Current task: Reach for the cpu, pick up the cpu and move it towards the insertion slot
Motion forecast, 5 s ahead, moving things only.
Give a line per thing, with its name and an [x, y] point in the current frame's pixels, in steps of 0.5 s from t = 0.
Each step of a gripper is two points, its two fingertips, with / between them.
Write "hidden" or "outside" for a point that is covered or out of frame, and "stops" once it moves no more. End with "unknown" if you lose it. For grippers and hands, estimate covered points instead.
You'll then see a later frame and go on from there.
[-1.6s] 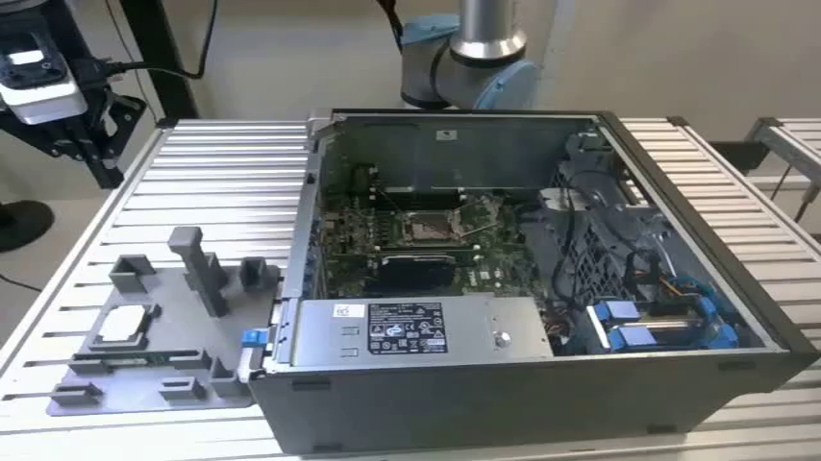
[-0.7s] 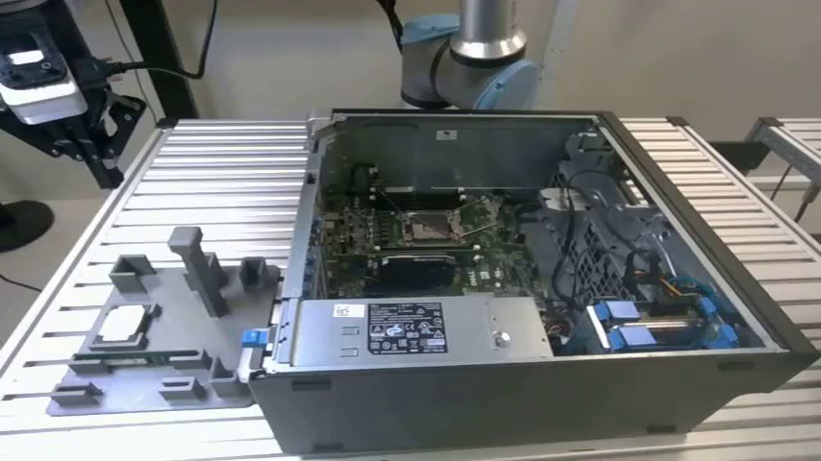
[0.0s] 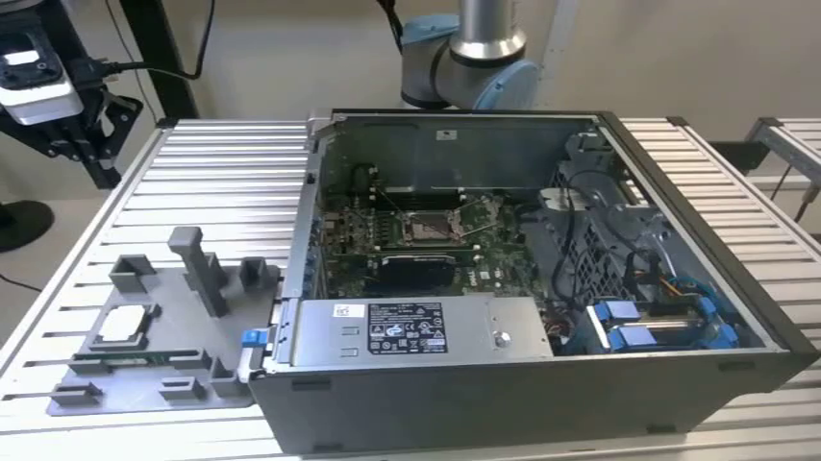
gripper: [109, 180]/[109, 180] [99, 183]/[99, 183] [92, 188]/[92, 188] [85, 193]/[85, 193] [77, 200]/[77, 200] [70, 206]/[70, 206] [69, 208]/[69, 208] [69, 208]/[69, 208] [99, 200]/[27, 202] [109, 198]/[13, 200] [109, 198]/[13, 200]

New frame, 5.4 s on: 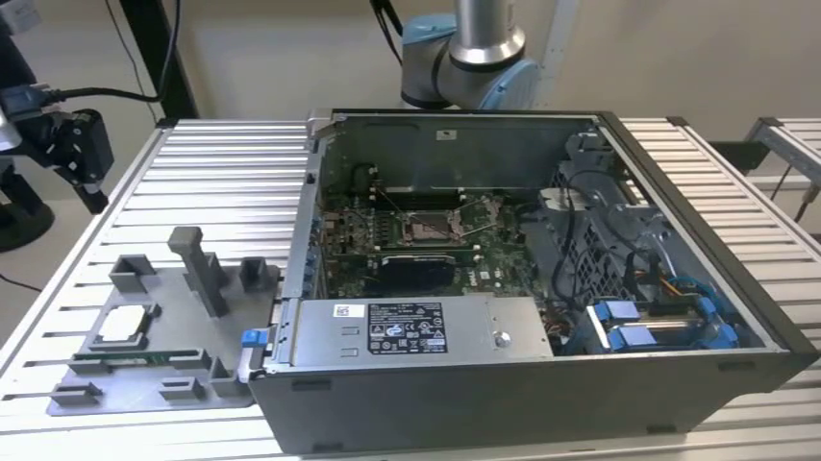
gripper: [109, 198]/[13, 201] [110, 200]/[15, 203] [113, 205]/[18, 208] [115, 209]/[22, 212] [118, 214]/[25, 216] [120, 218]/[29, 221] [122, 222]/[32, 225] [124, 226]/[35, 229] [127, 230]/[38, 233] [129, 234]/[41, 237] [131, 237]/[44, 241]

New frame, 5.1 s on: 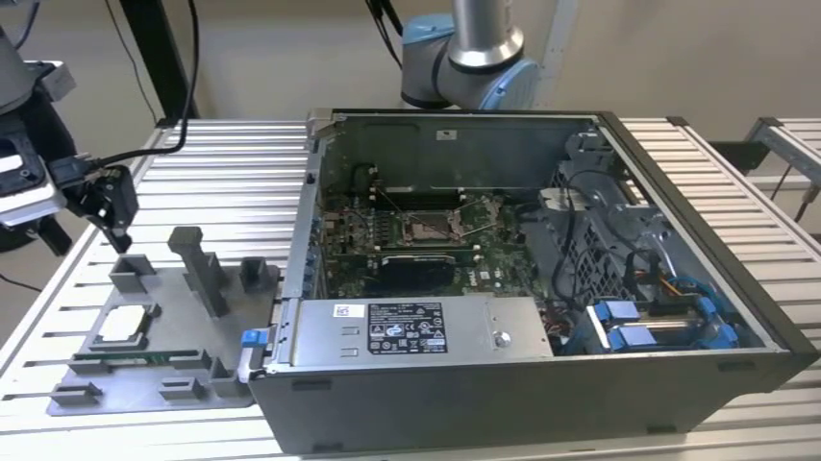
gripper: [131, 238]/[45, 241] [133, 242]/[47, 245] [136, 246]/[50, 249] [135, 250]/[50, 253] [133, 254]/[49, 258] [133, 259]/[49, 262] [134, 262]/[50, 266] [134, 265]/[51, 268] [134, 267]/[51, 271] [136, 270]/[53, 274] [137, 277]/[55, 281]

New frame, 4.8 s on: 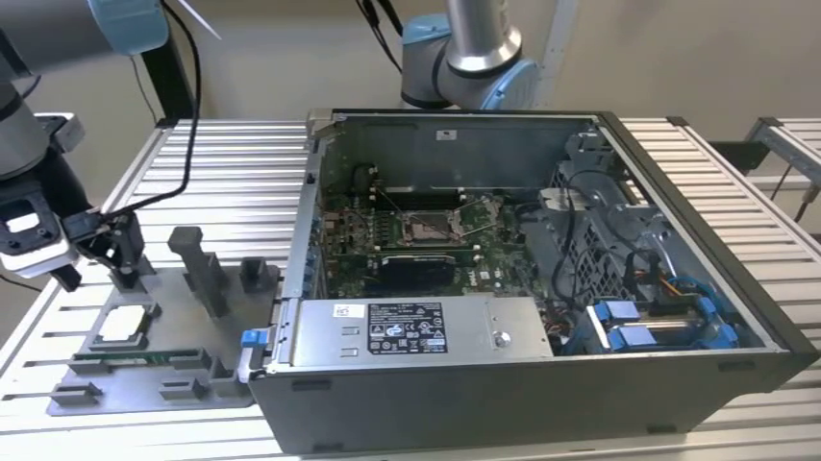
gripper: [137, 274]/[55, 278] [138, 280]/[57, 284] [139, 283]/[58, 287] [141, 286]/[61, 290] [143, 291]/[63, 295] [144, 297]/[65, 301] [145, 301]/[67, 305] [147, 304]/[69, 308] [149, 308]/[72, 312] [150, 312]/[74, 316] [151, 314]/[76, 318]

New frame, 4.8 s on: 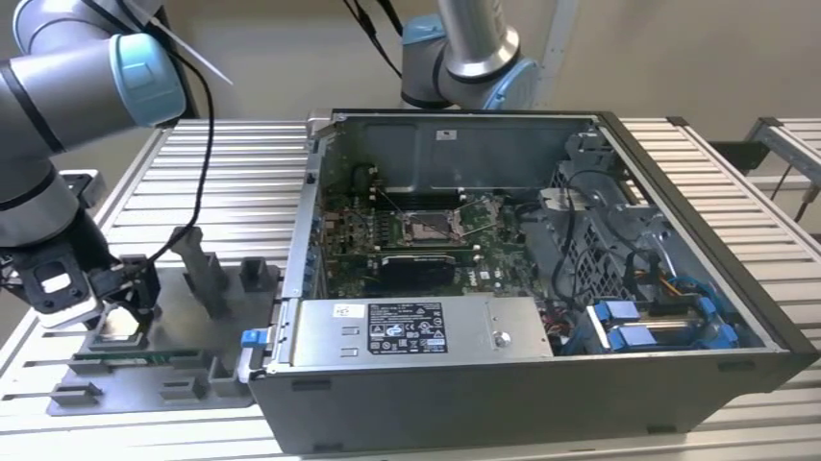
gripper: [151, 314]/[75, 317] [152, 315]/[77, 318] [153, 315]/[78, 318] [154, 316]/[79, 319] [153, 316]/[79, 319] [153, 316]/[79, 319] [153, 316]/[79, 319] [121, 323]/[121, 323] [121, 323]/[121, 323] [119, 321]/[119, 321] [117, 317]/[117, 317]

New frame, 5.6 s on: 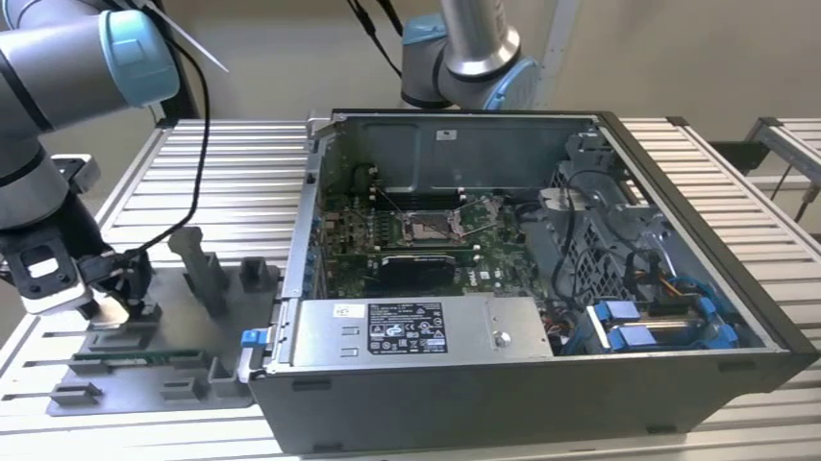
silver square CPU: [110, 311] [106, 307] [103, 304] [100, 301] [97, 298] [95, 295] [92, 291] [89, 287] [86, 283] [83, 280] [81, 277]
gripper: [113, 312]/[113, 312] [110, 308]/[110, 308] [107, 304]/[107, 304] [105, 302]/[105, 302] [102, 298]/[102, 298] [100, 295]/[100, 295] [98, 292]/[98, 292] [95, 288]/[95, 288] [92, 284]/[92, 284] [89, 279]/[89, 279] [86, 275]/[86, 275]

